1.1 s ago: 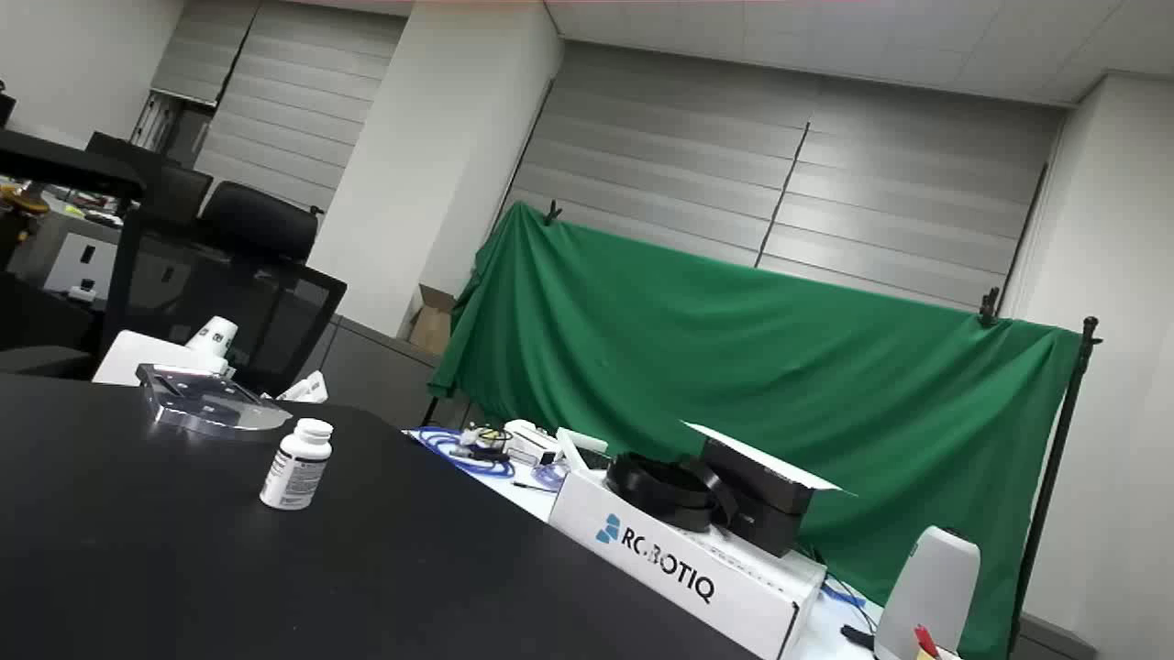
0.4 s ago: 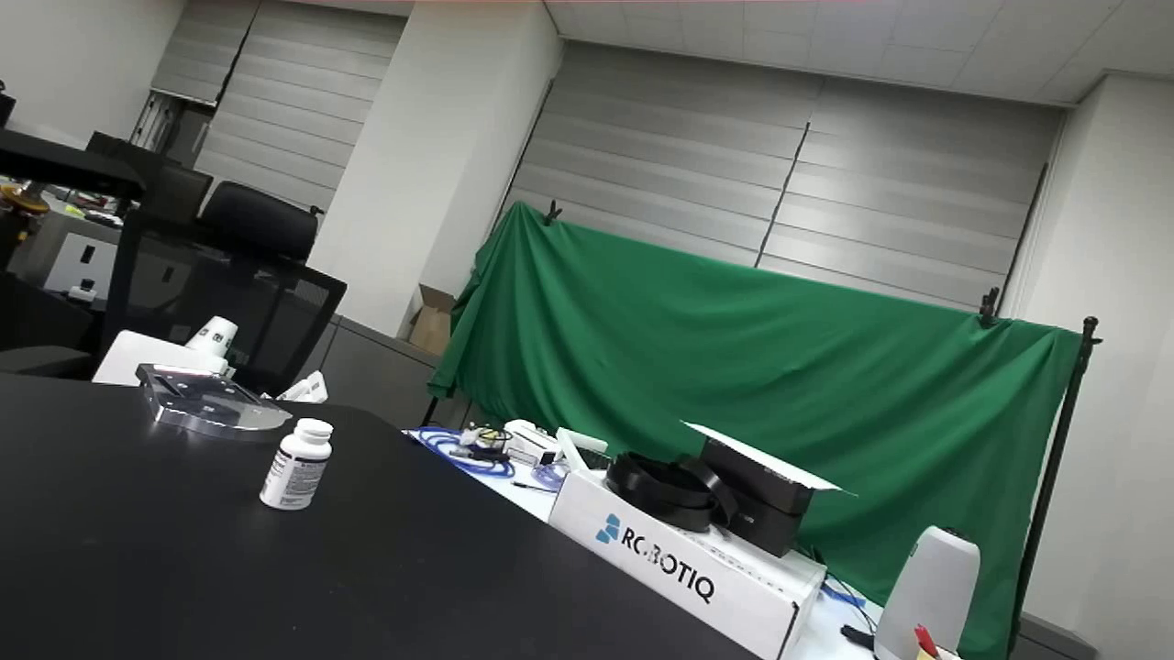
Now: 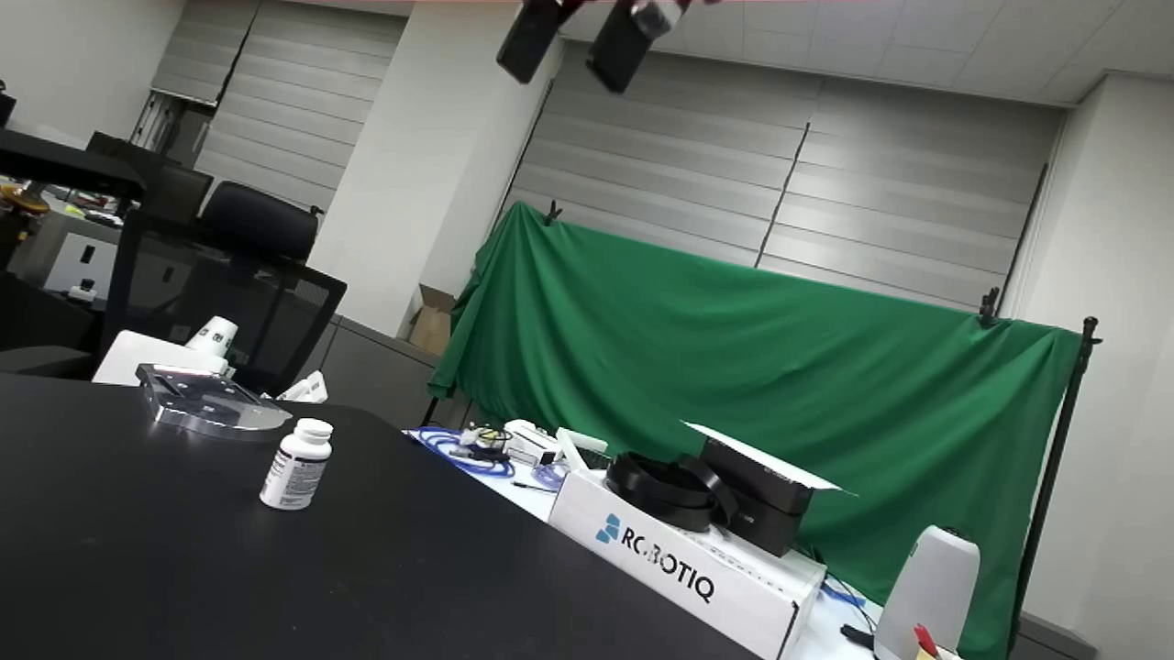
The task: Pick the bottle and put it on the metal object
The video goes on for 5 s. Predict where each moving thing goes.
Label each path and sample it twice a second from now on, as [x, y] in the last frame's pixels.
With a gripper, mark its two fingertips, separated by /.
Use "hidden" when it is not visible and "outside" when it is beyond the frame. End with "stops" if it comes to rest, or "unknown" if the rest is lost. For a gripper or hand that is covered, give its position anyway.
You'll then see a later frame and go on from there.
white pill bottle: [297, 466] [297, 466] [297, 466] [297, 466] [297, 466] [297, 466] [297, 466] [297, 466] [297, 466] [297, 465] [311, 442]
black two-finger gripper: [512, 75]/[602, 86] [484, 232]/[532, 256] [430, 270]/[465, 292] [410, 275]/[444, 295] [409, 286]/[440, 304] [370, 332]/[388, 352] [334, 361]/[343, 385] [324, 388]/[334, 411] [314, 414]/[325, 436] [309, 431]/[318, 450] [318, 415]/[325, 430]

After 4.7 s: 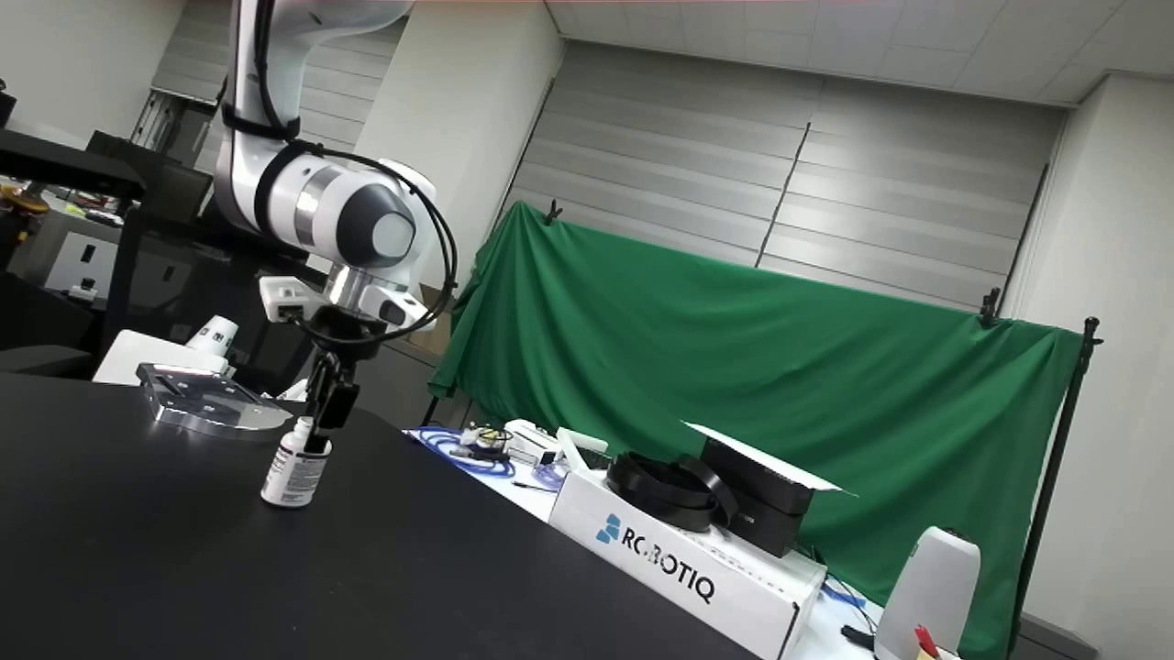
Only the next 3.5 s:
white pill bottle: [297, 464] [318, 431] [309, 387] [298, 341] [275, 348] [249, 367] [246, 377] [244, 386]
black two-finger gripper: [306, 436]/[314, 453] [324, 404]/[331, 419] [313, 361]/[323, 374] [301, 317]/[314, 328] [275, 323]/[292, 335] [244, 342]/[268, 354] [258, 321]/[293, 341] [274, 297]/[323, 326]

